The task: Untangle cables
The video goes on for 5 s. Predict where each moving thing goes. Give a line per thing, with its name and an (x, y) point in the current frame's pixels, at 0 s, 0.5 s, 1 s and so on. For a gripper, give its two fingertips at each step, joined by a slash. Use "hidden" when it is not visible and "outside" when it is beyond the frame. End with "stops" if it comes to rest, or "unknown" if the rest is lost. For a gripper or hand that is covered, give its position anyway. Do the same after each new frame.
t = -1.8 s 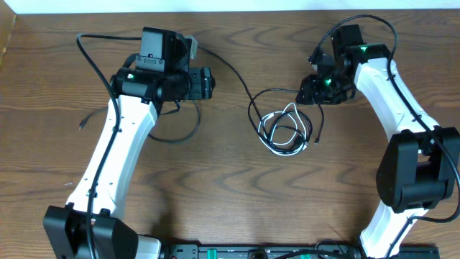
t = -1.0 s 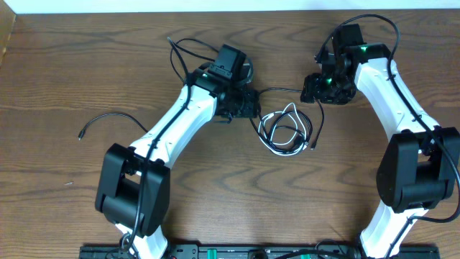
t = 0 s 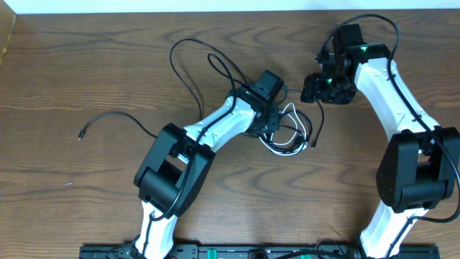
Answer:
white cable: (283, 132) (282, 133) (282, 133) (280, 132) (262, 115) (258, 102) (252, 100) (254, 97) (250, 96) (235, 100) (238, 100)
long black cable: (201, 101) (201, 101) (201, 101) (202, 99) (196, 94) (191, 89) (190, 87) (187, 88) (181, 91) stops
second black cable: (287, 123) (286, 124) (286, 124) (285, 123) (282, 101) (274, 95) (267, 93) (264, 94) (255, 102) (245, 104) (246, 104)
robot's left gripper: (263, 127)/(269, 126) (258, 131)/(265, 130) (258, 131)/(265, 130) (262, 125)/(263, 125) (266, 82)/(268, 82) (252, 69)/(253, 68) (249, 68)/(251, 68) (231, 62)/(232, 62) (214, 62)/(215, 62) (208, 65)/(209, 65) (223, 65)/(224, 64)
robot's right gripper: (302, 98)/(323, 100) (302, 98)/(324, 100) (302, 98)/(324, 99) (299, 98)/(321, 100) (281, 91)/(297, 90) (264, 100)/(273, 95) (251, 104)/(256, 99) (269, 87)/(269, 87) (329, 76)/(329, 76) (322, 85)/(327, 85) (259, 80)/(276, 84)

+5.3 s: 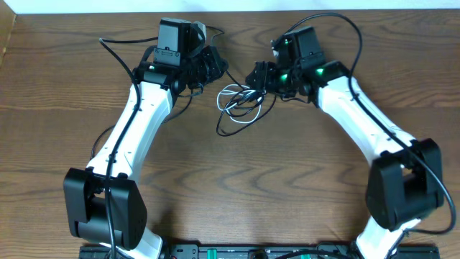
white cable: (239, 100) (234, 103) (235, 104) (238, 105) (249, 101) (261, 102) (266, 107) (265, 103) (265, 99) stops
long black cable: (180, 91) (180, 92) (180, 92) (180, 92) (187, 88) (194, 84) stops
second black cable: (246, 105) (235, 111) (235, 111) (235, 110) (249, 106) (264, 105) (267, 107) stops
robot's left gripper: (225, 65)/(226, 65) (225, 65)/(226, 65) (224, 67)/(225, 66) (224, 69)/(225, 69) (225, 70)/(226, 69) (204, 86)/(231, 73) (206, 99)/(234, 90) (241, 104)/(262, 103) (257, 102)/(269, 103) (259, 101)/(268, 102) (264, 100)/(265, 100)
robot's right gripper: (247, 81)/(262, 85) (246, 102)/(251, 104) (253, 101)/(261, 101) (244, 111)/(248, 107) (245, 107)/(245, 107) (260, 97)/(260, 97) (262, 101)/(262, 101) (261, 90)/(261, 90) stops

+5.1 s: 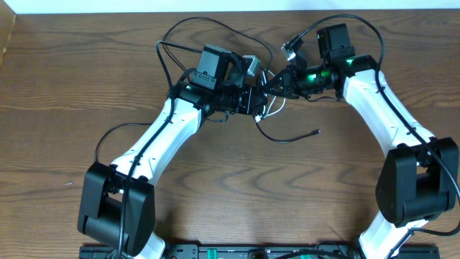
white cable: (267, 98) (267, 99) (256, 98) (252, 91) (267, 92) (283, 93) (294, 94) (288, 97) (285, 103) (293, 89) (294, 99)
long black cable: (195, 82) (196, 83) (194, 81) (193, 81) (201, 91) (208, 101) (213, 108) (209, 102) (206, 98) stops
second black cable: (268, 104) (269, 109) (258, 106) (255, 102) (265, 104) (275, 105) (282, 103) (277, 87) (276, 74) (286, 57) (291, 60)
robot's left gripper: (264, 100)/(265, 100) (261, 101)/(262, 101) (237, 89)/(239, 89) (236, 84)/(237, 84) (238, 85)/(239, 85) (225, 75)/(226, 75) (169, 56)/(170, 55) (181, 59)/(182, 58) (182, 59)/(183, 59) (182, 59)/(183, 59) (232, 77)/(242, 80)
robot's right gripper: (263, 89)/(263, 89) (295, 100)/(295, 100) (332, 99)/(332, 99) (276, 80)/(293, 81) (254, 89)/(265, 93) (288, 96)/(288, 96) (318, 102)/(318, 102) (296, 55)/(296, 55) (287, 38)/(287, 38) outside outside

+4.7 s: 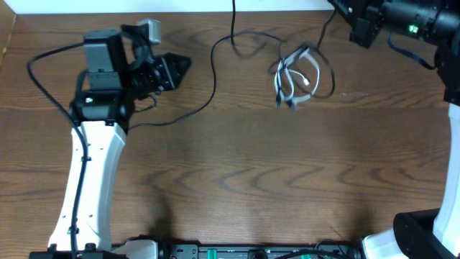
white cable: (295, 76) (293, 115) (290, 105) (292, 106) (289, 109) (221, 121) (222, 87) (186, 81) (189, 88) (208, 86) (203, 84)
long black cable: (204, 89) (208, 98) (206, 95) (206, 95) (206, 95) (190, 101) (184, 97) (173, 90) (171, 93) (175, 92) (177, 89)
second black cable: (288, 45) (293, 70) (290, 66) (289, 66) (288, 65) (275, 68) (265, 62) (262, 67) (261, 81) stops
robot's left gripper: (188, 62)/(191, 62) (244, 82)/(255, 88) (263, 82)/(278, 91) (280, 91)/(294, 101) (278, 97)/(279, 98) (244, 87)/(245, 88) (175, 44)/(176, 44) (129, 16)/(130, 16) (177, 28)/(178, 29) (183, 10)/(184, 9) outside
robot's right gripper: outside (297, 3)/(297, 3) (291, 10)/(291, 10) (290, 13)/(290, 13) (300, 16)/(300, 16) (326, 29)/(326, 29) (346, 63)/(346, 63) (348, 81)/(348, 81) (326, 77)/(342, 81) (274, 62)/(292, 49) (229, 72)/(236, 53)

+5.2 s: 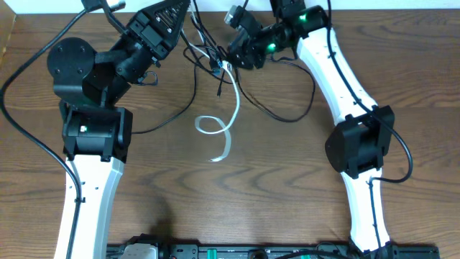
white cable: (216, 94) (198, 92) (198, 94) (215, 101) (222, 102) (227, 93) (224, 81) (216, 76) (219, 90) (217, 96) (208, 87)
long black cable: (177, 89) (170, 93) (170, 96) (178, 98) (181, 99) (181, 97) (182, 95) (182, 94) (182, 97) stops
second black cable: (261, 81) (251, 81) (248, 83) (254, 85) (257, 86) (260, 85) (265, 86) (271, 88) (272, 90) (272, 90) (269, 88)
robot's left gripper: outside (172, 2)/(172, 1) (159, 6)/(159, 5) (216, 39)/(216, 39) (229, 35)/(229, 35) (224, 17)/(224, 17) (198, 7)/(198, 7) (188, 13)/(187, 13) (207, 47)/(207, 47) (197, 63)/(197, 63) (199, 48)/(199, 48)
robot's right gripper: (223, 62)/(228, 51) (271, 51)/(271, 51) (309, 62)/(309, 62) (273, 50)/(285, 47) (228, 54)/(241, 50) (214, 60)/(225, 57) (231, 58)/(233, 58) (237, 65)/(251, 67) (256, 72)/(259, 73) (279, 59)/(280, 61) (245, 78)/(255, 75)

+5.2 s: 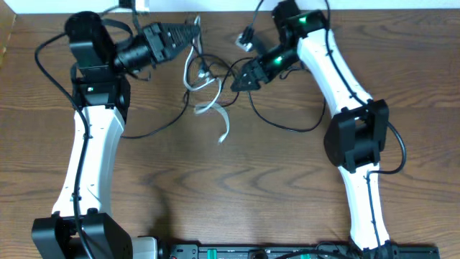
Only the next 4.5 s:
white cable: (205, 83) (208, 83) (205, 80) (202, 77) (199, 73) (221, 104) (235, 124) (236, 135) stops
long black cable: (178, 96) (178, 96) (174, 97) (170, 98) (166, 99) (175, 105) (180, 105) stops
second black cable: (267, 88) (267, 87) (268, 85) (268, 83) (268, 81) (272, 86) (275, 89) stops
robot's left gripper: (197, 25)/(197, 25) (196, 18)/(196, 17) (196, 18)/(196, 17) (189, 16)/(189, 15) (150, 20)/(150, 19) (170, 71)/(171, 69) (183, 84)/(197, 79) (181, 82)/(196, 78) (172, 87)/(188, 83) (163, 90)/(180, 85)
robot's right gripper: (232, 89)/(242, 80) (237, 88)/(247, 78) (235, 90)/(239, 69) (228, 76)/(228, 76) (308, 68)/(308, 68) (330, 73)/(330, 73) (338, 71)/(339, 71) (305, 67)/(338, 65) (274, 100)/(294, 98) (266, 126)/(276, 125)

